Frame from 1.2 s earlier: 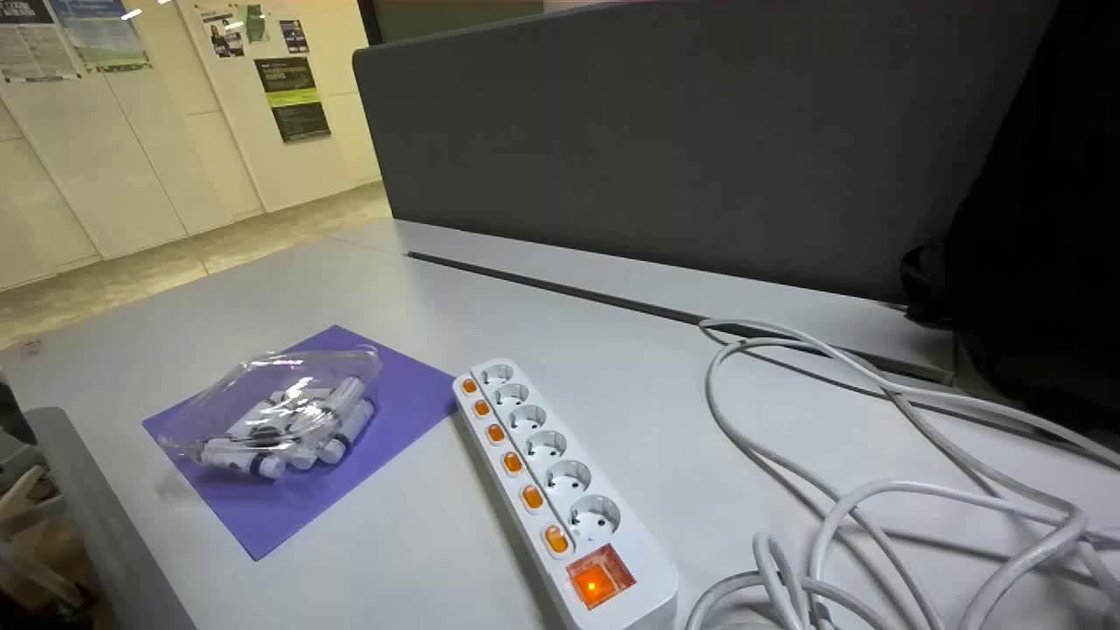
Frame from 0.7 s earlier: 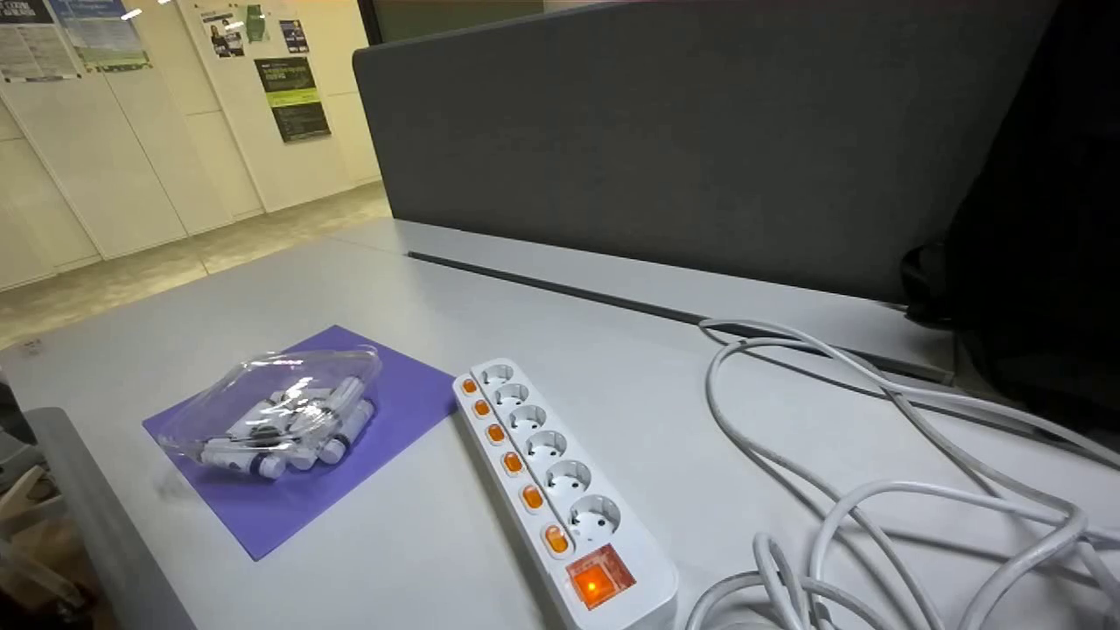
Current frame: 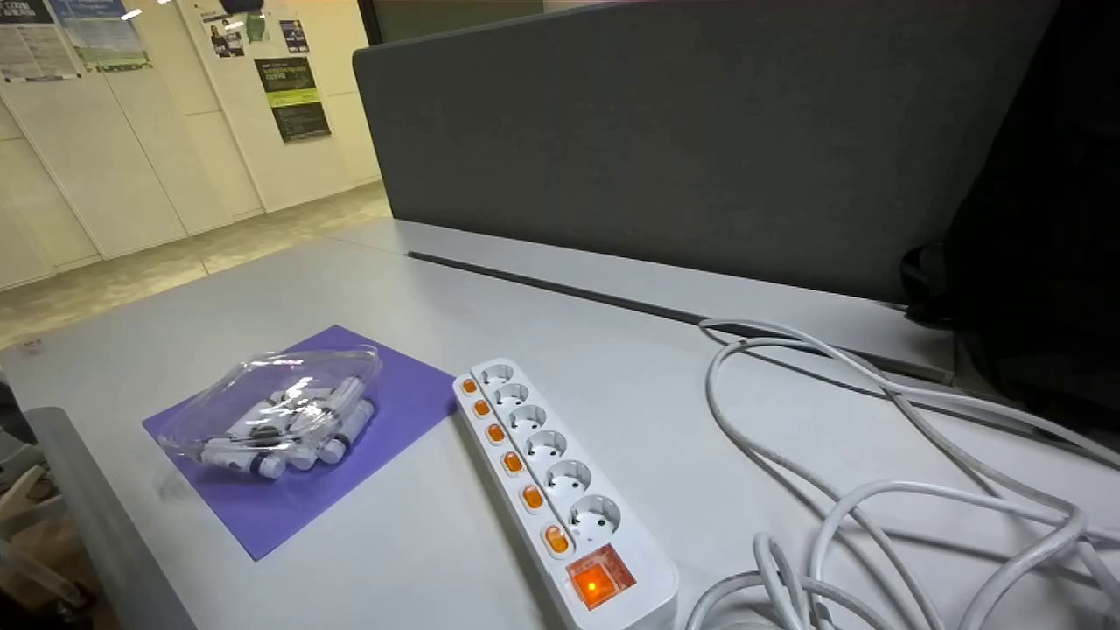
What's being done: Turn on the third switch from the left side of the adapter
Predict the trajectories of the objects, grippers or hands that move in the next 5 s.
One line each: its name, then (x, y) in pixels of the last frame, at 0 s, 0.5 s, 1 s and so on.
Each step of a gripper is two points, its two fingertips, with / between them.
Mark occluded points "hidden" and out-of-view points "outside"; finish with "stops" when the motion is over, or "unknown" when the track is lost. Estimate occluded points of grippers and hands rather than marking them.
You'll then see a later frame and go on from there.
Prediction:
gripper: outside/(248, 2) (443, 151)/(400, 178) (488, 328)/(455, 310) (476, 389)/(468, 378) (478, 375)/(477, 375) (480, 382)/(479, 382) (490, 399)/(490, 399) (493, 422)/(493, 422) (488, 442)/(487, 441) stops

